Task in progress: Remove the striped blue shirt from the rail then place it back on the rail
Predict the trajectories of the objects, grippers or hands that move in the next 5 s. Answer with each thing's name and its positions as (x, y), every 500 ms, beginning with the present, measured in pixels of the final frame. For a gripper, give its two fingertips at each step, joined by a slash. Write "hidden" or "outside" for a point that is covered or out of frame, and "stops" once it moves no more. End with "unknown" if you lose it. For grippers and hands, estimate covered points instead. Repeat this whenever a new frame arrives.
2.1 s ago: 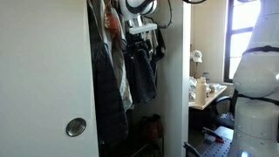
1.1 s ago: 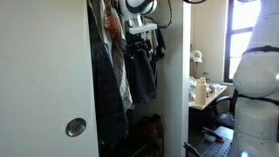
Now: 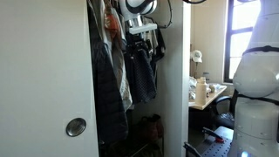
gripper: (148, 58)/(135, 62) (148, 58)/(135, 62) (144, 40)/(132, 45) (136, 24)/(124, 28) (128, 14)/(115, 17) (126, 6)/(113, 9) (127, 6)/(115, 9) (123, 10)/(111, 11) (120, 11)/(108, 12) (119, 14)/(107, 14) (116, 12)/(104, 13)

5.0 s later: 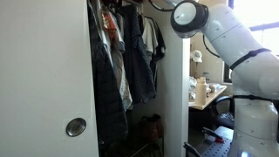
gripper: (116, 12)/(104, 13) (115, 17)/(104, 18) (114, 12)/(103, 15) (113, 10)/(102, 14) (114, 17)/(104, 21) (112, 21)/(108, 22) (113, 23)/(112, 23) (116, 22)/(114, 23) (114, 20)/(113, 20) (112, 17)/(111, 17) (110, 14)/(109, 14)

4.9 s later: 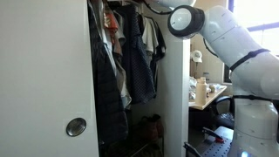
striped blue shirt: (119, 55) (118, 54) (118, 53) (118, 52) (117, 50) (117, 49) (117, 48) (118, 46) (119, 44) (119, 43) (119, 42)
gripper: (110, 14)/(110, 14) (109, 12)/(108, 12) (109, 10)/(108, 10) (108, 8)/(107, 8) (108, 3)/(107, 4) (107, 2)/(106, 3) (109, 1)/(108, 1) outside outside outside outside

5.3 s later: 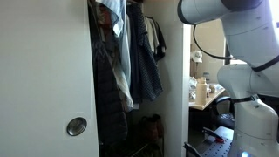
striped blue shirt: (119, 41) (119, 41) (121, 38) (124, 34) (134, 35) (147, 43) (133, 41) (124, 40) (123, 41) (122, 42) (122, 43)

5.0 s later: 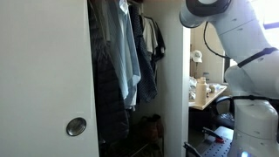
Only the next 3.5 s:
striped blue shirt: (122, 43) (123, 43) (124, 44) (124, 45) (124, 46) (124, 47) (123, 49) (124, 50)

